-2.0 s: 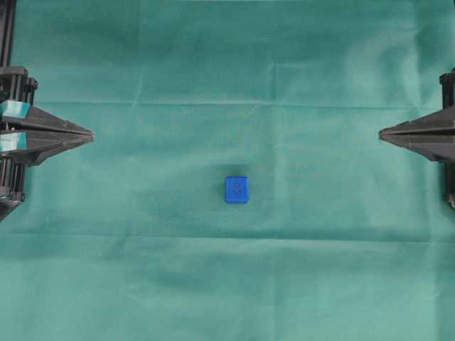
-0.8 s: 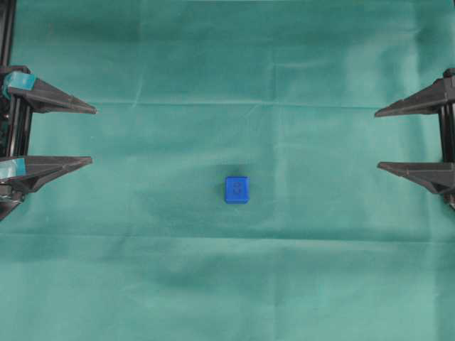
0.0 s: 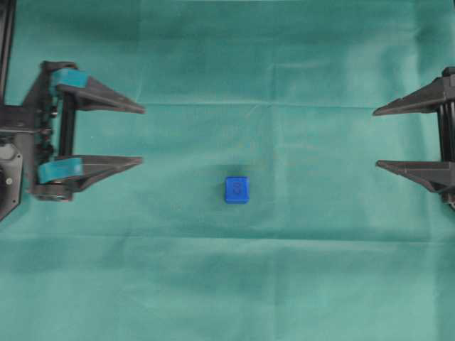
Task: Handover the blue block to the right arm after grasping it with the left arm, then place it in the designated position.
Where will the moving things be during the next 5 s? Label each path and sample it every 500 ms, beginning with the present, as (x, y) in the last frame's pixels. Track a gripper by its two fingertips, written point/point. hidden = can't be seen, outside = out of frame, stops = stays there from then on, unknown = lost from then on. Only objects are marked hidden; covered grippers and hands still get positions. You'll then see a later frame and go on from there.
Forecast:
robot's left gripper: (145, 100)/(139, 170) (219, 99)/(216, 170) (234, 105)/(233, 174) (249, 123)/(250, 188) (251, 125)/(252, 189) (251, 125)/(252, 190) (251, 126)/(252, 190) (253, 129)/(253, 193) (253, 149)/(253, 208) (254, 166)/(254, 218) (255, 173)/(255, 222)
robot's right gripper: (386, 171)/(377, 108) (381, 172)/(373, 109) (381, 172)/(373, 109) (381, 172)/(373, 109) (381, 172)/(372, 109) (380, 172)/(371, 110) (379, 173)/(371, 110) (379, 173)/(371, 110) (377, 173)/(368, 111) stops

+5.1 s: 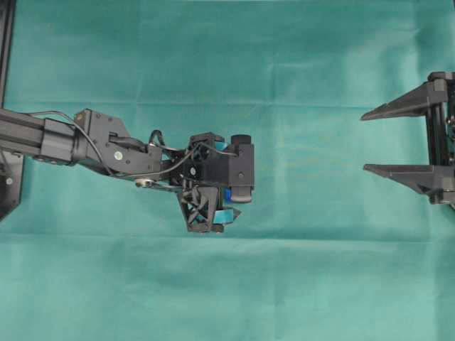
blue block: (237, 190) (237, 190) (237, 194) (236, 189) (236, 179) (236, 165) stops
robot's left gripper: (255, 174)/(255, 222) (254, 176)/(255, 222) (254, 187)/(254, 210) (251, 184)/(251, 207) (253, 168)/(253, 194) (252, 149)/(252, 179) stops

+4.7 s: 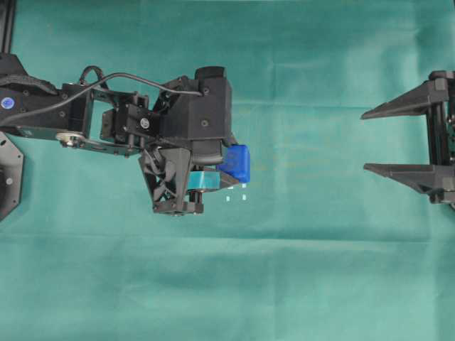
blue block: (234, 163) (234, 163) (230, 160) (221, 152) (218, 149) stops
robot's left gripper: (251, 149)/(250, 179) (251, 149)/(251, 179) (247, 146)/(247, 177) (233, 136)/(232, 168) (229, 133)/(228, 165) stops
robot's right gripper: (373, 174)/(365, 113) (373, 174)/(365, 112) (373, 174)/(365, 113) (373, 174)/(366, 111) (374, 175)/(366, 111) (370, 176)/(363, 111) (366, 177)/(363, 112) (362, 172)/(367, 129) (360, 163)/(365, 127) stops

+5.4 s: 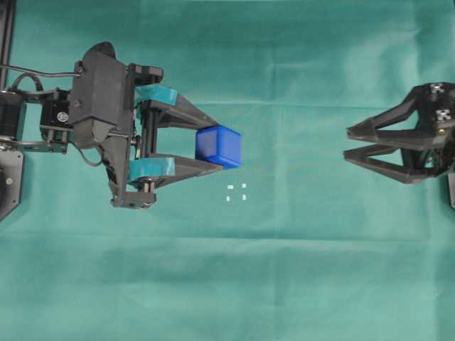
blue block: (218, 147) (218, 147) (218, 147) (217, 145) (216, 144) (215, 142) (215, 141) (224, 140) (245, 138) (256, 139) (260, 141)
robot's left gripper: (229, 130)/(228, 162) (229, 130)/(228, 162) (229, 130)/(228, 162) (228, 129)/(227, 162) (228, 128)/(227, 161) (227, 128)/(226, 160) (227, 112)/(225, 180) (226, 111)/(224, 181) (206, 106)/(203, 176) stops
robot's right gripper: (349, 167)/(352, 132) (297, 174)/(291, 138) (236, 174)/(219, 142) (216, 174)/(197, 143) (214, 164)/(202, 146) (214, 164)/(202, 145) (214, 162)/(201, 144) (214, 162)/(201, 143) (244, 161)/(233, 142) (254, 162)/(245, 135) (254, 165)/(249, 125)

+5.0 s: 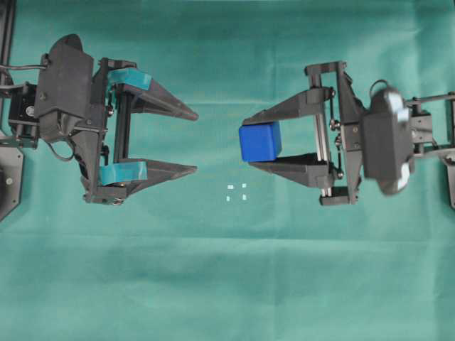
blue block: (260, 141) (263, 138) (263, 138) (263, 138) (263, 138) (264, 138) (273, 139) (280, 140) (273, 147) (247, 173) (233, 189)
robot's right gripper: (254, 165)/(249, 126) (257, 162)/(254, 123) (257, 162)/(254, 123) (257, 162)/(254, 123) (257, 162)/(254, 123) (257, 162)/(255, 123) (264, 160)/(265, 124) (271, 162)/(273, 128) (264, 168)/(266, 135) (236, 196)/(236, 166) (223, 212)/(223, 185)

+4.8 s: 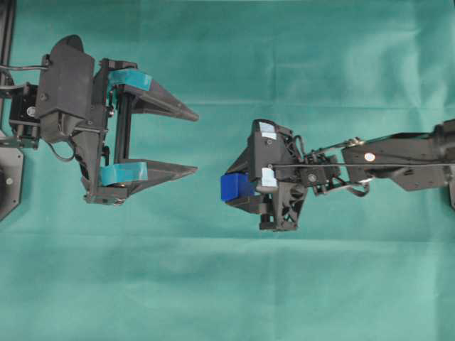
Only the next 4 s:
blue block: (237, 187) (228, 191) (227, 193) (227, 193) (227, 193) (238, 198) stops
robot's right gripper: (228, 208)/(228, 181) (219, 212)/(220, 186) (217, 214)/(218, 189) (217, 214)/(218, 188) (217, 214)/(218, 189) (216, 223)/(218, 181) (216, 218)/(218, 174) (228, 189)/(232, 137) (252, 160)/(258, 101)

